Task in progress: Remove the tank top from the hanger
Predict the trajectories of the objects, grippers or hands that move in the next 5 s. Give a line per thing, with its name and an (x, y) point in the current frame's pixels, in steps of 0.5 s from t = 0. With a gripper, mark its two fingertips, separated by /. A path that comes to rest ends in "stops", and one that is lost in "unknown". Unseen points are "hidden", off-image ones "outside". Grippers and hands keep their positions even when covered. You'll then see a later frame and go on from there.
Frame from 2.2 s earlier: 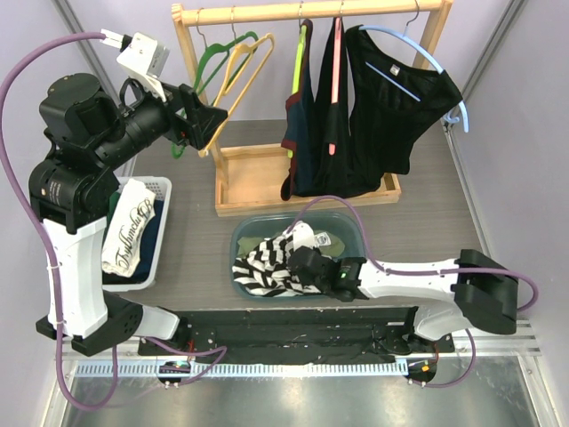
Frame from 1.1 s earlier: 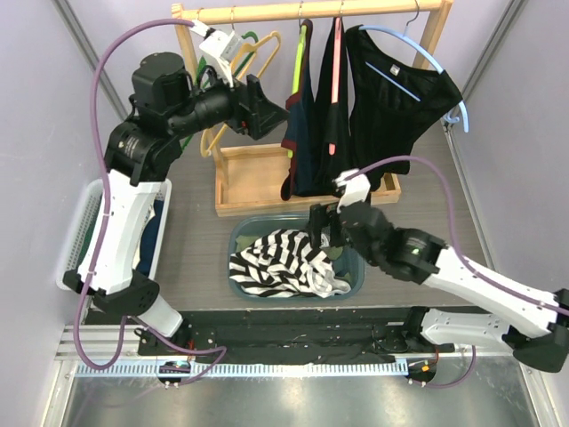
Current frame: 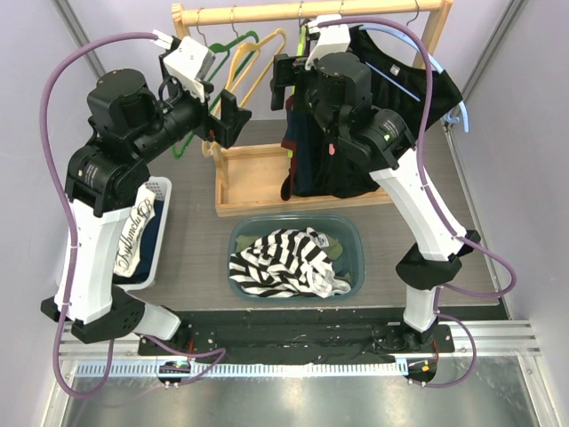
navy tank top with maroon trim: (300, 120) (300, 120) (304, 120) (306, 120) (308, 120) (318, 123) (326, 125) (335, 127) (343, 130) (371, 140) (392, 154)
lime green hanger: (297, 82) (299, 82) (306, 82) (309, 80) (313, 78) (331, 76) (362, 71) (393, 66) (420, 63) (449, 68) (455, 74)
robot's left gripper: (214, 87)/(250, 111) (212, 88)/(248, 111) (212, 88)/(247, 111) (207, 89)/(242, 113) (206, 92)/(240, 116) (205, 93)/(240, 117) (205, 95)/(239, 118) (204, 96)/(239, 120) (203, 99)/(237, 123) stops
robot's right gripper: (275, 82)/(315, 77) (291, 90)/(324, 88) (307, 101)/(334, 98) (314, 96)/(319, 96) (319, 85)/(324, 84) (334, 99)/(339, 98) (314, 102)/(318, 101) (383, 120)/(388, 118) (445, 121)/(448, 118) (491, 137)/(494, 132) (506, 149)/(508, 143)

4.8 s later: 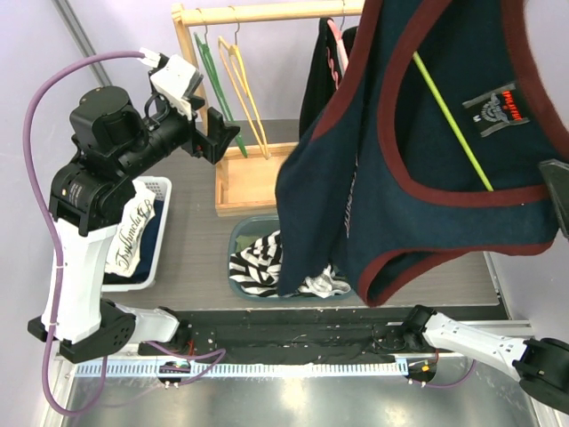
navy tank top with maroon trim: (411, 151) (361, 160) (339, 190) (318, 221) (302, 240) (296, 239) (290, 238) (289, 222) (289, 217) (287, 221) (285, 221)
lime green hanger: (489, 71) (397, 80) (360, 131) (325, 183) (299, 215) (289, 212) (279, 209) (275, 177) (272, 168) (271, 174) (267, 174)
robot's left gripper: (205, 101)/(238, 126) (203, 102)/(237, 127) (197, 103)/(231, 129) (213, 144)/(233, 192) (258, 165)/(259, 207) (261, 184)/(258, 210) (262, 189)/(261, 194) (269, 154)/(270, 159) (263, 150)/(265, 155) (261, 157)/(262, 161) (257, 157)/(258, 162)
robot's right gripper: (537, 149)/(538, 144) (447, 140)/(450, 136) (391, 160)/(394, 156) (356, 217)/(358, 214) (339, 226)/(340, 222) (336, 219)/(338, 215) (335, 214)/(337, 210) (367, 190)/(393, 176) (359, 200)/(383, 196) (345, 187)/(366, 185) (358, 182)/(358, 182)

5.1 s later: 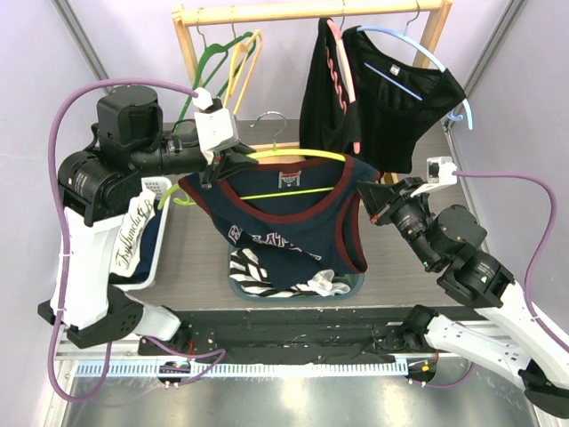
navy tank top with maroon trim: (284, 221) (290, 223) (292, 225) (290, 227) (285, 233) (279, 239) (278, 242) (281, 248) (284, 258) stops
lime green hanger: (267, 174) (270, 177) (271, 178) (271, 179) (280, 190) (289, 201) (290, 209) (314, 212) (353, 213) (345, 178) (336, 142)
robot's left gripper: (257, 157)/(258, 162) (260, 160)/(260, 165) (255, 161)/(256, 166) (253, 158)/(254, 163) (275, 164)/(275, 169) (279, 180)/(278, 185) (277, 184)/(276, 189) (282, 154)/(282, 177) (242, 144)/(251, 166) (254, 211)/(258, 226) (242, 244)/(241, 257)
robot's right gripper: (359, 182)/(359, 182) (406, 182)/(406, 182) (395, 181)/(395, 181) (390, 200)/(395, 200) (383, 193)/(406, 176) (327, 208)/(342, 184) (344, 213)/(348, 206) (352, 210)/(354, 206) (392, 205)/(396, 202) (406, 160)/(411, 157) (365, 130)/(369, 127)

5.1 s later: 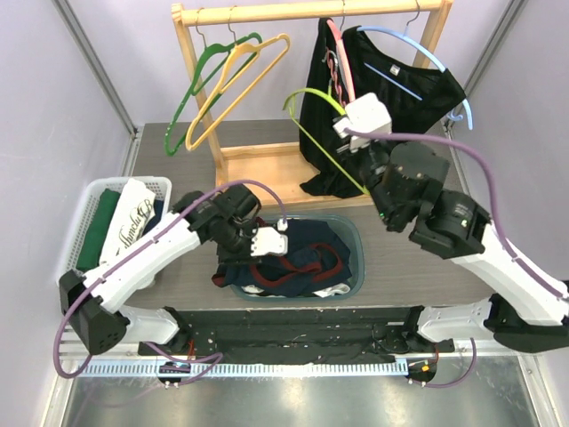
lime green hanger: (333, 133) (325, 120) (307, 111) (299, 95) (293, 87) (305, 77) (290, 71) (281, 71) (280, 74) (288, 72) (293, 75)
robot's left gripper: (240, 252)/(239, 266) (263, 259)/(262, 271) (280, 270)/(279, 286) (258, 257)/(261, 285) (267, 205)/(280, 241) (255, 209)/(267, 246) (253, 207)/(266, 243) (252, 206)/(265, 242) (249, 202)/(263, 238) (238, 178)/(258, 212) (235, 178)/(255, 211)
robot's right gripper: (355, 129)/(360, 127) (345, 120)/(350, 118) (325, 109)/(330, 107) (325, 88)/(330, 86) (310, 85)/(315, 83) (333, 75)/(338, 73) (305, 69)/(309, 67) (303, 66)/(308, 64) (290, 78)/(302, 72) (311, 75)/(348, 61) (347, 66)/(386, 59)

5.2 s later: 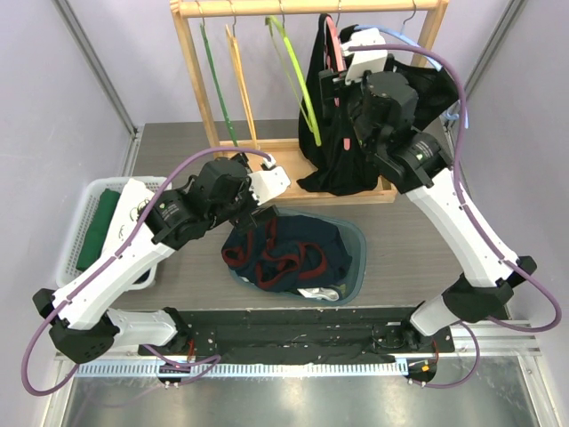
lime green hanger: (295, 76) (295, 76) (280, 77) (293, 77) (293, 76) (285, 76) (282, 77) (273, 76) (253, 74) (238, 75) (235, 76)
pink hanger: (339, 77) (342, 77) (345, 77) (346, 76) (350, 80) (376, 86) (368, 96) (323, 98) (291, 90) (316, 84) (398, 67)
black tank top: (333, 119) (334, 119) (335, 119) (337, 119) (339, 120) (355, 129) (351, 143) (331, 147) (321, 143) (328, 134) (359, 124)
yellow-orange hanger: (242, 80) (243, 80) (244, 80) (243, 80) (243, 80) (243, 80) (242, 80) (240, 79) (237, 78) (228, 78) (228, 78)
robot's right gripper: (330, 86)/(367, 76) (338, 104)/(366, 98) (350, 110)/(354, 110) (349, 108)/(352, 107) (356, 104)/(360, 103) (392, 147)/(396, 146) (392, 139)/(396, 138) (355, 134)/(359, 132) (304, 131)/(307, 129) (336, 123)/(340, 121) (396, 129)/(400, 126)

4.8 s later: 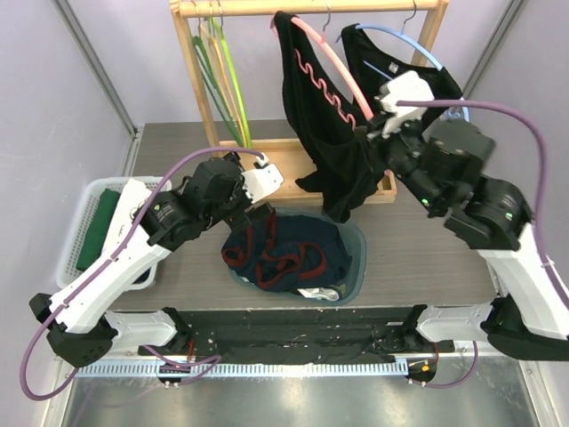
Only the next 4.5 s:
pink hanger: (331, 80) (451, 59) (476, 62) (484, 58) (455, 60) (359, 135) (310, 185) (309, 199) (302, 207) (295, 206)
black tank top: (333, 129) (378, 126) (378, 146) (377, 138) (359, 153) (321, 203) (307, 237) (308, 250) (307, 255) (304, 254)
dark green hanger: (218, 82) (211, 80) stops
robot's left gripper: (226, 175)/(247, 208) (225, 174)/(247, 207) (225, 173)/(247, 206) (223, 174)/(245, 206) (218, 173)/(242, 205) (200, 172)/(228, 202) (183, 184)/(210, 225) (248, 160)/(262, 209) (258, 158)/(268, 201) (270, 177)/(275, 203)
robot's right gripper: (359, 128)/(363, 125) (483, 125)/(487, 122) (466, 138)/(469, 134) (466, 125)/(468, 120) (438, 125)/(440, 120) (367, 198)/(369, 195) (365, 222)/(367, 219) (353, 232)/(355, 228) (354, 238)/(356, 235) (348, 233)/(349, 229)

